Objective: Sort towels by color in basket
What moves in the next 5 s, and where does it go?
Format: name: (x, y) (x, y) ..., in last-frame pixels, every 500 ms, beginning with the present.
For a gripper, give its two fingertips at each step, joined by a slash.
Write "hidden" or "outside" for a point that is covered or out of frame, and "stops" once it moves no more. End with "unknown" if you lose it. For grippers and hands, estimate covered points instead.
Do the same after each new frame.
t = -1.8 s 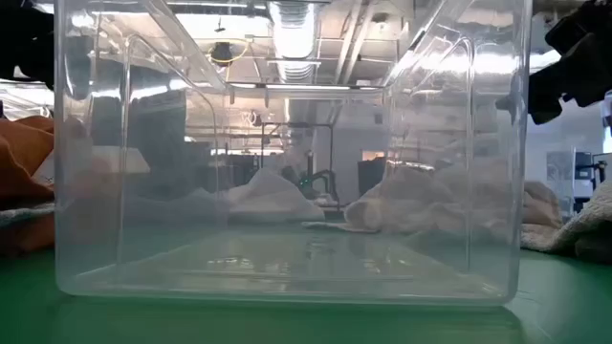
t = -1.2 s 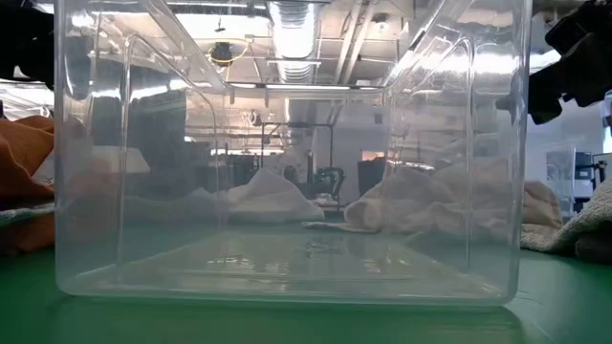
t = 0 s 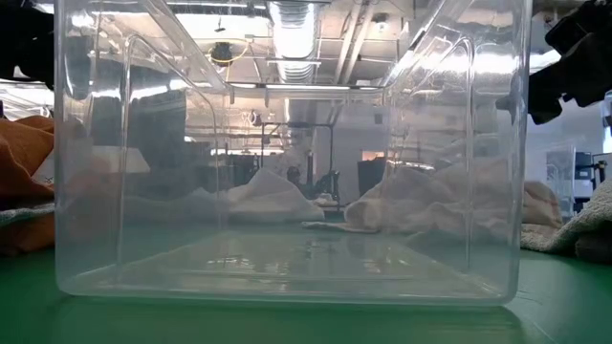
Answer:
robot's left gripper: (84, 33)/(55, 17) (84, 33)/(55, 17) (84, 33)/(55, 17) (84, 33)/(55, 17) (84, 33)/(55, 17) (84, 33)/(55, 17) (84, 34)/(55, 17) (84, 29)/(55, 13) (115, 15)/(101, 6) (142, 9)/(136, 1) (184, 8)/(189, 10)

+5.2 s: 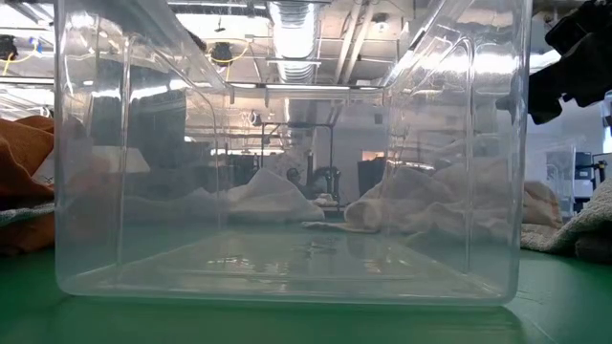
dark gray towel: (177, 207) (177, 207) (177, 207) (179, 207) (216, 175) (222, 141) (211, 136) (215, 114) (215, 102) (225, 91) (246, 75)
white towel: (268, 199) (268, 199) (268, 199) (269, 198) (276, 176) (273, 165) (265, 189) (255, 189) (248, 189) (244, 192) (240, 193)
robot's left gripper: (201, 36)/(207, 43) (197, 128)/(201, 134) (191, 196)/(195, 199) (194, 193)/(194, 193) (225, 116)/(225, 116) (214, 80)/(215, 80) (217, 84)/(217, 84) (218, 38)/(219, 38) (215, 52)/(216, 52) outside outside

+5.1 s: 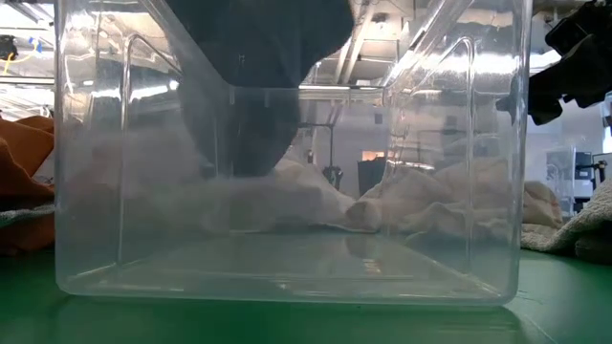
clear plastic bin: (291, 145) (291, 145) (291, 145) (291, 145) (291, 145) (291, 145) (291, 145) (291, 145) (291, 145) (263, 143) (218, 139)
dark gray towel: (251, 72) (251, 84) (268, 113) (269, 113) (268, 113) (260, 115) (263, 113) (279, 107) (271, 114) (250, 120) (220, 125)
robot's left gripper: outside outside (318, 31)/(290, 22) (262, 4)/outside (227, 107)/(201, 101) (232, 178)/(206, 176) (224, 164)/(223, 164) (246, 16)/(245, 16) outside outside (295, 84)/(281, 80)

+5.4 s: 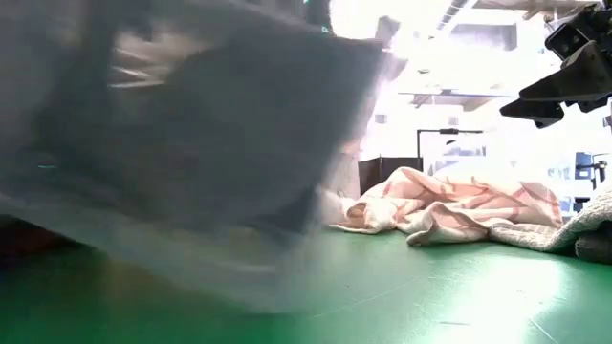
clear plastic bin: (182, 136) (158, 129) (134, 122) (145, 121) (179, 123) (184, 124) (147, 126) (149, 131) (232, 124) (232, 118) (239, 119)
dark gray towel: (196, 129) (164, 129) (132, 129) (140, 136) (173, 146) (179, 152) (142, 151) (119, 152) (218, 150) (222, 146) (228, 148)
robot's left gripper: (302, 6)/outside outside (227, 96)/(173, 77) (195, 119)/(138, 95) (210, 156)/(161, 152) (231, 125)/(179, 119) (201, 111)/(127, 90) (188, 113)/(102, 79) (271, 117)/(235, 111) (251, 126)/(203, 127) (270, 98)/(224, 98)

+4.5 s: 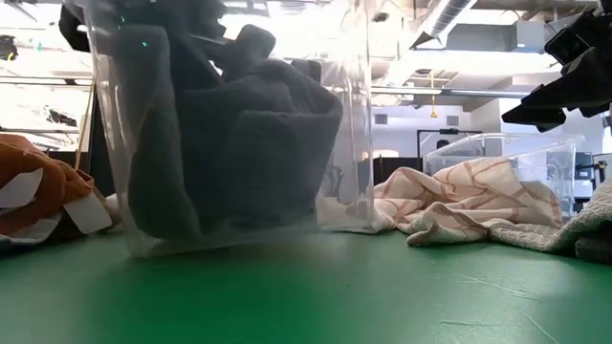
clear plastic bin: (232, 118) (239, 119) (175, 127) (187, 124) (200, 119) (186, 118) (172, 117) (171, 126) (167, 129) stops
dark gray towel: (222, 146) (228, 148) (159, 138) (186, 139) (209, 139) (190, 131) (172, 124) (161, 145) (156, 151) stops
robot's left gripper: (251, 126)/(203, 127) (270, 98)/(224, 98) (270, 67)/(193, 34) (275, 91)/(223, 71) (273, 66)/(206, 24) (252, 4)/outside outside (241, 92)/(200, 86) (207, 69)/(206, 69) outside outside

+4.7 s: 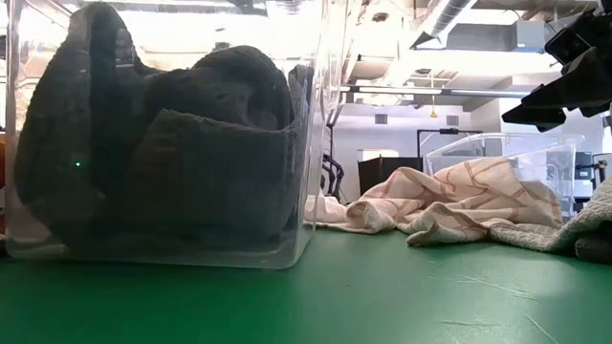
clear plastic bin: (166, 129) (166, 129) (170, 129) (196, 126) (237, 123) (242, 125) stops
dark gray towel: (155, 151) (155, 151) (159, 151) (187, 154) (228, 161) stops
orange towel: (36, 184) (36, 184) (36, 184) (36, 184) (36, 184) (36, 184) (41, 172) (67, 109) (92, 46) (232, 37) (254, 54)
robot's left gripper: outside outside outside (131, 46)/(92, 42) (159, 31)/(100, 25) outside outside outside outside outside (241, 14)/(240, 14)

